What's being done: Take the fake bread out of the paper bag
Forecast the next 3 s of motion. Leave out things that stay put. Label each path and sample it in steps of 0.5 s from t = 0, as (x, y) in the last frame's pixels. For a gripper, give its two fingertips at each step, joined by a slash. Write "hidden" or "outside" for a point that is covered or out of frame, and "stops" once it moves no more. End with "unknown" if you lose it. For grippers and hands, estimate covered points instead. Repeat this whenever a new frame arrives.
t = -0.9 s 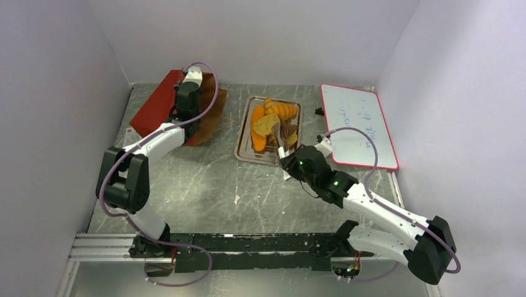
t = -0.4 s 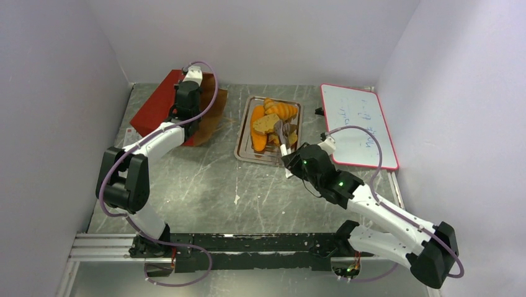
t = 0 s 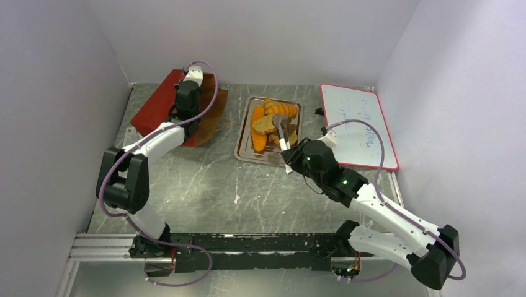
red paper bag: (178, 110) (187, 112) (193, 112) (193, 117) (194, 118) (203, 123) (203, 123)
metal tongs with white handles: (284, 142) (253, 138) (213, 139) (197, 153) stops
robot's left gripper: (180, 93)/(180, 93) (184, 95)/(184, 95) (184, 97)/(185, 97) (185, 103)/(186, 103) (178, 102)/(194, 104) (163, 100)/(184, 100) (155, 117)/(173, 114)
robot's right gripper: (284, 153)/(289, 155) (256, 149)/(260, 150) (217, 147)/(222, 148) (200, 154)/(212, 154) (200, 155)/(216, 152) (238, 148)/(263, 147) (291, 137)/(316, 144)

